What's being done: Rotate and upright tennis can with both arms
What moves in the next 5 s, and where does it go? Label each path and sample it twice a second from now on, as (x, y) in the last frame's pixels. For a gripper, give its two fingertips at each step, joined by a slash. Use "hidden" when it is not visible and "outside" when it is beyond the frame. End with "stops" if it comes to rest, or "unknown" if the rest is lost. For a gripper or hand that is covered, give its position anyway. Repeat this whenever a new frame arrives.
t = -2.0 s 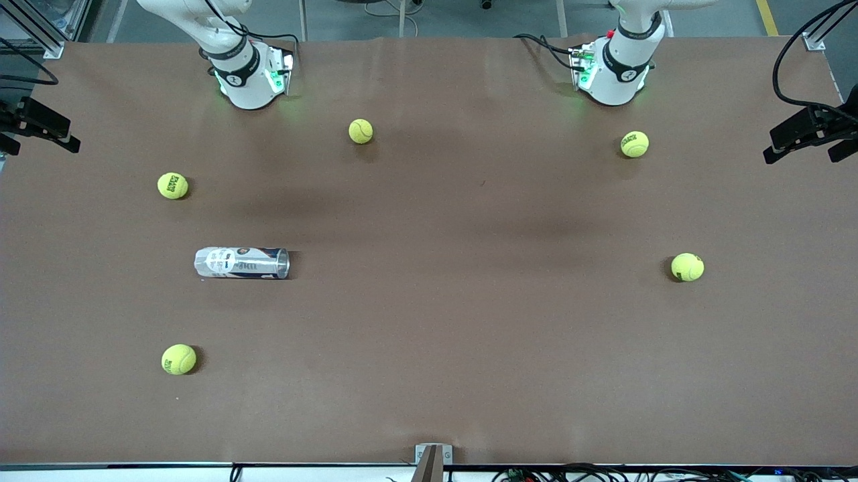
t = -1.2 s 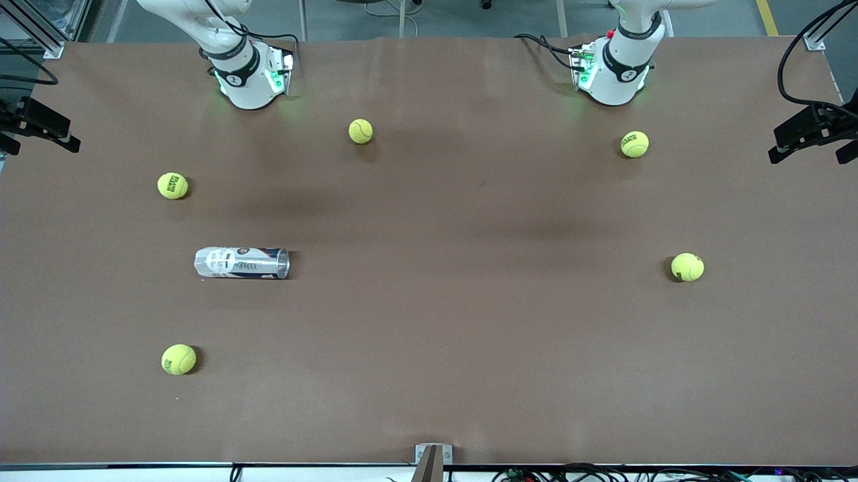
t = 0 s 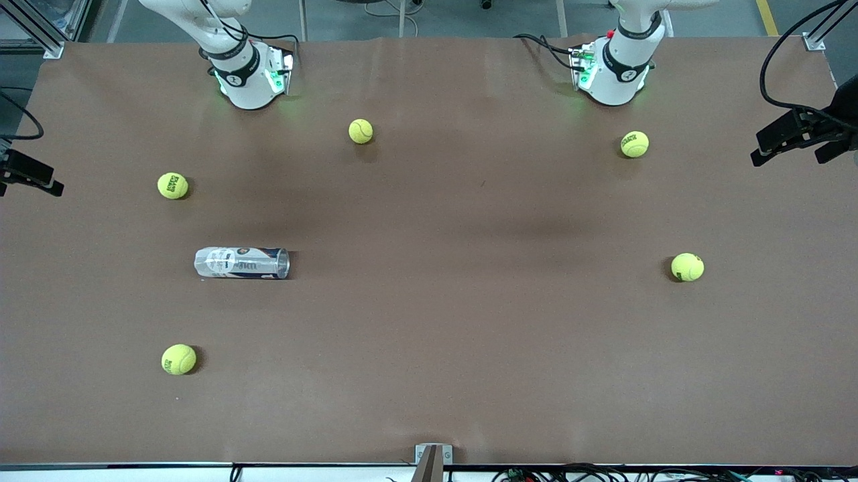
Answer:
clear tennis ball can: (243, 262) (243, 262) (243, 262) (243, 262) (243, 262) (243, 262) (243, 264) (246, 268) (257, 271) (280, 272) (326, 269)
robot's right gripper: (6, 190)/(60, 191) (24, 203)/(70, 212) (66, 186)/(85, 225) (154, 205)/(160, 246) (204, 223)/(203, 260) (225, 237)/(221, 272) (234, 247)/(230, 280) (238, 256)/(235, 281) (239, 262)/(237, 276) (274, 267)/(273, 279) (322, 267)/(321, 278)

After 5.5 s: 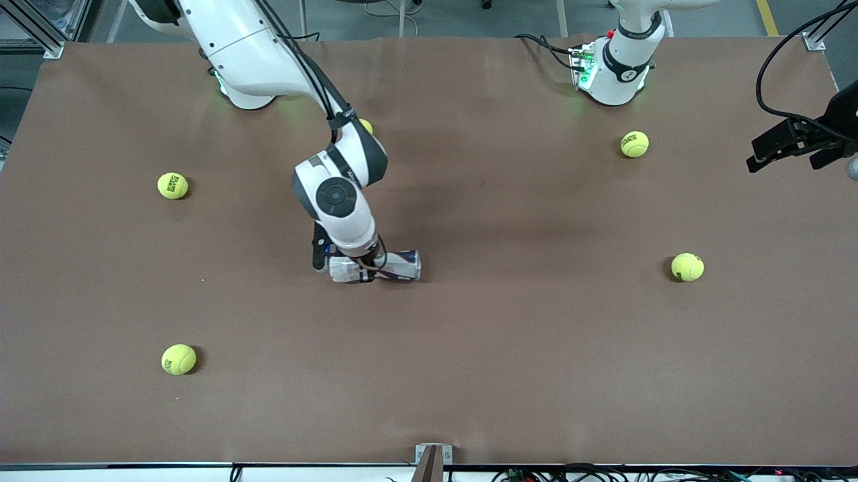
clear tennis ball can: (375, 266) (410, 252) (431, 247) (444, 245) (450, 244) stops
robot's left gripper: (751, 167)/(810, 164) (751, 167)/(810, 164) (750, 167)/(809, 165) (747, 167)/(806, 165) (746, 167)/(805, 165) (746, 167)/(805, 165) (746, 167)/(804, 165) (744, 167)/(803, 165) (743, 167)/(802, 165) (731, 165)/(788, 164) (711, 173)/(766, 173)
robot's right gripper: (371, 261)/(371, 272) (408, 245)/(409, 256) (425, 241)/(427, 252) (440, 237)/(442, 249) (448, 237)/(451, 250) (450, 234)/(454, 254) (448, 230)/(453, 260) (449, 229)/(455, 260) (453, 227)/(457, 259) (458, 220)/(462, 253) (459, 218)/(462, 251)

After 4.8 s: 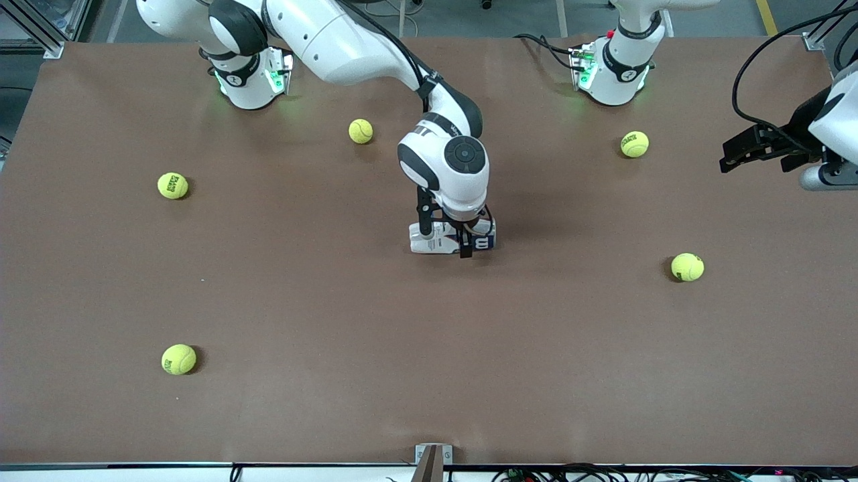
robot's left gripper: (723, 168)/(780, 167) (694, 176)/(748, 177) (645, 181)/(689, 185) (605, 208)/(633, 207) (553, 231)/(573, 225) (510, 220)/(526, 218) (498, 225)/(513, 226) (494, 228)/(507, 231) (491, 232)/(501, 235) (481, 231)/(489, 235) (480, 234)/(483, 236)
robot's right gripper: (460, 219)/(463, 252) (456, 215)/(459, 248) (447, 217)/(452, 251) (375, 247)/(391, 283) (276, 269)/(307, 299) (140, 267)/(186, 279) (46, 257)/(100, 259) (23, 248)/(81, 249) (32, 233)/(89, 234) (28, 218)/(85, 219) (27, 203)/(83, 204)

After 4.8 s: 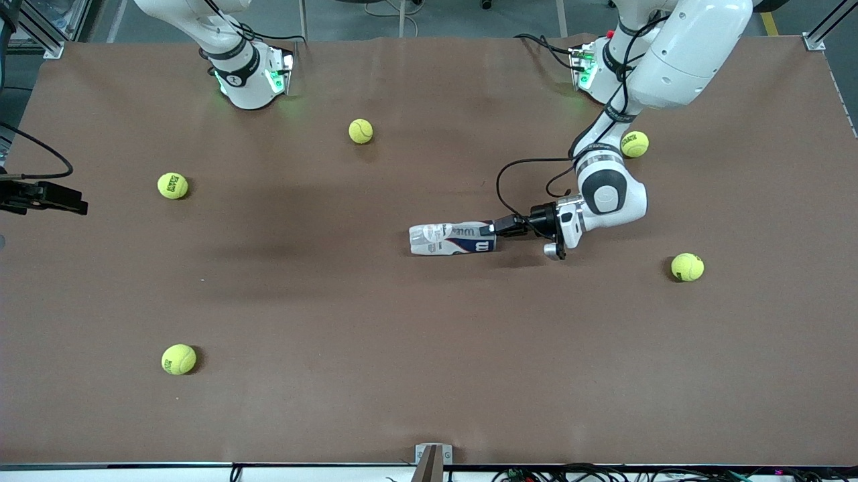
clear tennis ball can: (453, 238) (452, 242) (455, 238) (462, 231) (451, 215) (446, 212) (439, 227) (437, 229) (440, 238) stops
robot's left gripper: (480, 233)/(484, 235) (478, 239)/(479, 239) (475, 235)/(476, 235) (470, 228)/(472, 228) (451, 202)/(453, 202) (436, 203)/(438, 203) (428, 221)/(430, 221) (419, 219)/(423, 218) (410, 218)/(429, 215) (405, 220)/(432, 216) (405, 224)/(438, 219)
robot's right gripper: (27, 208)/(83, 209) (25, 191)/(80, 191) (8, 166)/(65, 166) outside/(53, 151) outside/(58, 138) (3, 134)/(62, 134) (10, 134)/(69, 133) stops

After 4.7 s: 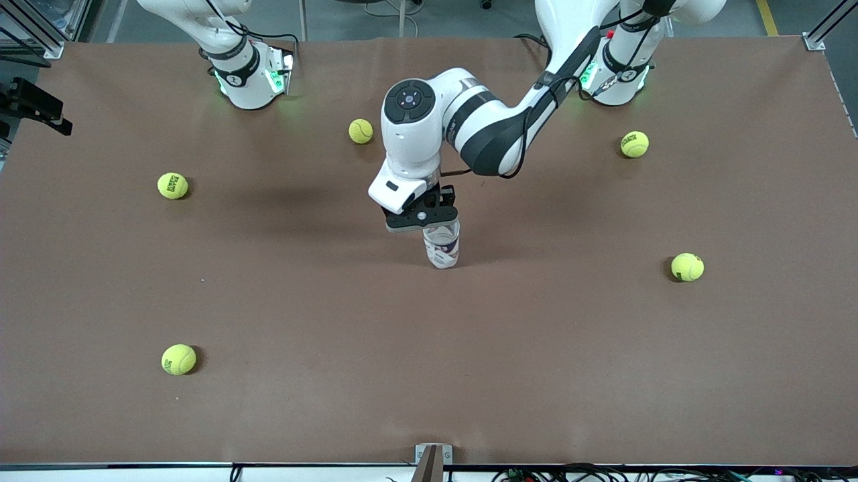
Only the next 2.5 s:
robot's left gripper: (404, 221)/(433, 217) (408, 226)/(443, 220) (465, 242)/(512, 230) (563, 256)/(614, 244) (676, 222)/(731, 214) (741, 164)/(800, 163)

